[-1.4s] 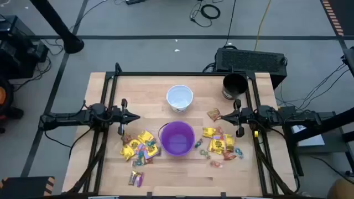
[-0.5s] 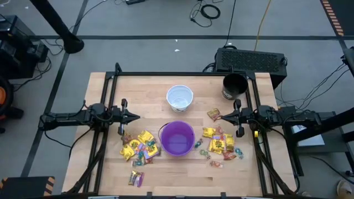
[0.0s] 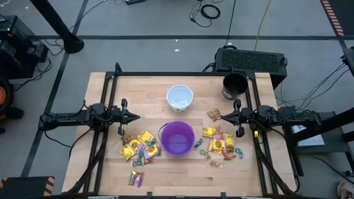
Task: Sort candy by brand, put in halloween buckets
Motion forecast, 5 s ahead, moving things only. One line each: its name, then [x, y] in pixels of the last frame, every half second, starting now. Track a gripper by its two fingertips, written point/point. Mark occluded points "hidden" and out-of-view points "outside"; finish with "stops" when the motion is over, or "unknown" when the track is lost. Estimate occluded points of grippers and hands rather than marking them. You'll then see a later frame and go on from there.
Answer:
robot's left gripper: [140, 118]/[140, 118] [140, 118]/[140, 118] [140, 118]/[140, 118] [140, 118]/[140, 118] [140, 118]/[140, 118] [140, 118]/[140, 118] [140, 118]/[140, 118] [140, 118]/[140, 118] [140, 118]/[140, 118] [139, 115]/[139, 116] [135, 98]/[135, 99]
robot's right gripper: [221, 118]/[221, 118] [221, 118]/[221, 118] [221, 118]/[221, 118] [221, 118]/[221, 118] [221, 118]/[221, 118] [221, 117]/[221, 117] [225, 113]/[225, 113] [240, 90]/[240, 90] [221, 109]/[221, 109] [214, 114]/[214, 114] [213, 114]/[213, 114]

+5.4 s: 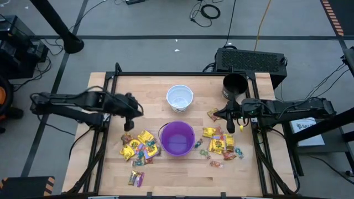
brown candy packet: [127, 138] [127, 138] hidden hidden hidden [146, 112] [148, 89] [150, 89] [150, 93] [152, 91] [159, 102]
robot's left gripper: [142, 115]/[142, 116] [122, 129]/[122, 130] [119, 133]/[123, 137] [121, 136]/[125, 139] [123, 138]/[123, 139] [141, 116]/[141, 117] [144, 82]/[144, 82] [150, 85]/[150, 85] [145, 92]/[145, 92] [151, 86]/[151, 86] [158, 100]/[158, 100]

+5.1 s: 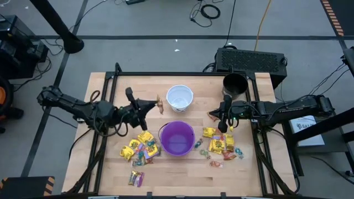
brown candy packet: [160, 104] [157, 95] [160, 96] [170, 98] [174, 100] [175, 101] [176, 102] [180, 101] [190, 96] hidden hidden
robot's left gripper: [158, 102]/[158, 102] [154, 91]/[154, 92] [158, 93]/[158, 94] [168, 95]/[168, 95] [171, 98]/[171, 98] [172, 99]/[172, 100] [173, 101]/[173, 102] [159, 99]/[162, 104] [156, 102]/[159, 111] [156, 102]/[159, 111] [155, 99]/[159, 107]
robot's right gripper: [209, 113]/[209, 113] [205, 112]/[205, 112] [201, 109]/[201, 108] [186, 110]/[187, 104] [178, 108]/[179, 102] [178, 106]/[179, 102] [178, 106]/[178, 105] [182, 106]/[182, 106] [201, 88]/[201, 88] [209, 85]/[209, 85] [238, 79]/[238, 79]

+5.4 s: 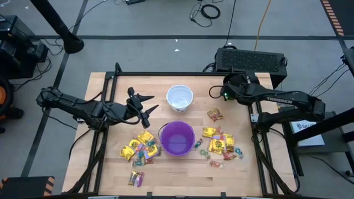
brown candy packet: [214, 114] [214, 114] [214, 114] [213, 113] [209, 109] [204, 104] [213, 100] [225, 96] [215, 107] [223, 93] [232, 82]
robot's left gripper: [155, 97]/[159, 105] [155, 97]/[159, 106] [157, 101]/[160, 109] [157, 102]/[161, 110] [157, 101]/[161, 110] [157, 102]/[161, 110] [158, 102]/[161, 110] [160, 104]/[163, 112] [160, 104]/[163, 112] [154, 110]/[158, 117] [137, 129]/[141, 135]
robot's right gripper: [237, 83]/[240, 82] [220, 100]/[226, 94] [214, 120]/[217, 114] [213, 121]/[215, 116] [214, 118]/[214, 118] [206, 110]/[206, 110] [223, 103]/[223, 103] [227, 100]/[227, 100] [215, 116]/[215, 116] [224, 88]/[224, 88] [236, 84]/[236, 84]

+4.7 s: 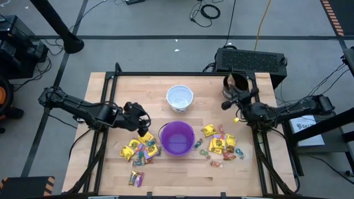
yellow candy packet: [127, 153] [127, 153] [127, 153] [127, 153] [128, 148] [130, 141] [131, 133] [135, 147] [146, 120] [150, 102] [161, 94]
robot's left gripper: [146, 114]/[150, 120] [132, 138]/[136, 144] [121, 153]/[124, 160] [118, 148]/[121, 155] [120, 148]/[122, 155] [122, 150]/[122, 150] [135, 133]/[136, 133] [141, 150]/[141, 150] [153, 126]/[153, 126] [156, 101]/[156, 101] [163, 92]/[163, 92]
robot's right gripper: [231, 85]/[231, 85] [233, 83]/[235, 83] [227, 81]/[234, 78] [225, 82]/[232, 79] [225, 82]/[232, 79] [225, 83]/[232, 79] [216, 89]/[222, 84] [211, 102]/[213, 95] stops

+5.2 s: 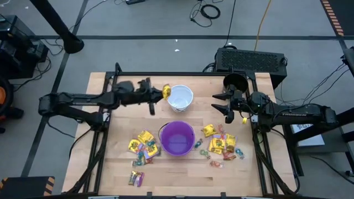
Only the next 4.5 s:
yellow candy packet: [166, 92] [176, 99] [184, 104] stops
robot's left gripper: [169, 93]/[169, 93] [177, 94]/[177, 94] [176, 88]/[177, 92] [164, 105]/[165, 110] [161, 109]/[162, 114] stops
robot's right gripper: [212, 104]/[212, 96] [211, 102]/[213, 95] [210, 108]/[211, 101] [212, 125]/[213, 118] [211, 128]/[212, 122] [207, 130]/[208, 125] [206, 134]/[206, 129] [213, 134]/[214, 129] [213, 134]/[214, 129] [211, 132]/[211, 132]

